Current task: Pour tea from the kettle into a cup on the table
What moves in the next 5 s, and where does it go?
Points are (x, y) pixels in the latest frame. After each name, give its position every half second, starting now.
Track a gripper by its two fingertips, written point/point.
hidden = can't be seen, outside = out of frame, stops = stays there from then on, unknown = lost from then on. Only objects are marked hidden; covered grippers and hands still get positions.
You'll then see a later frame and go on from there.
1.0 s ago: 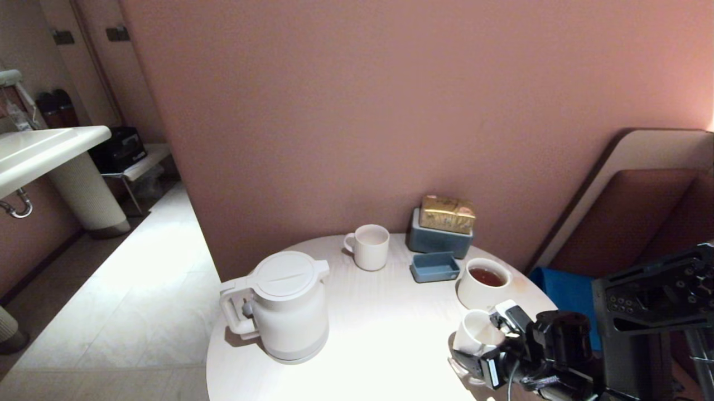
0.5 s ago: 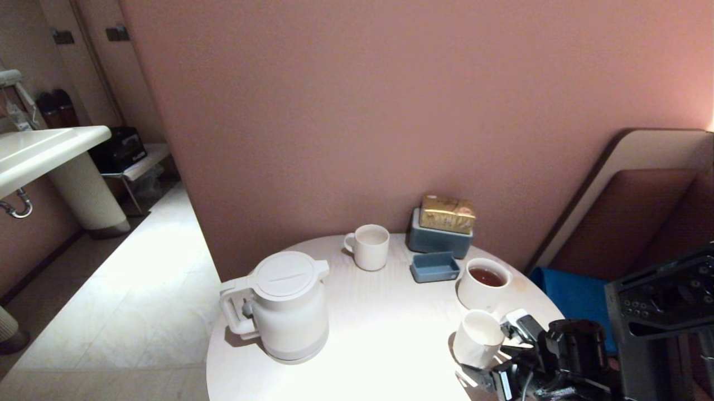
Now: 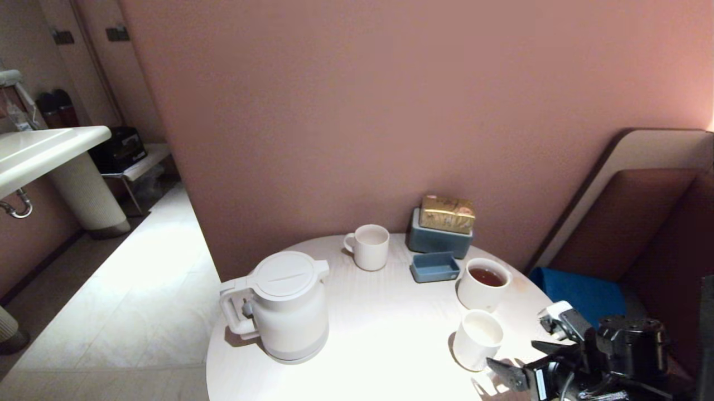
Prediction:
robot's right gripper: (491, 356)/(533, 338) (538, 354)/(591, 342) (583, 375)/(648, 369) outside outside outside outside outside outside stops

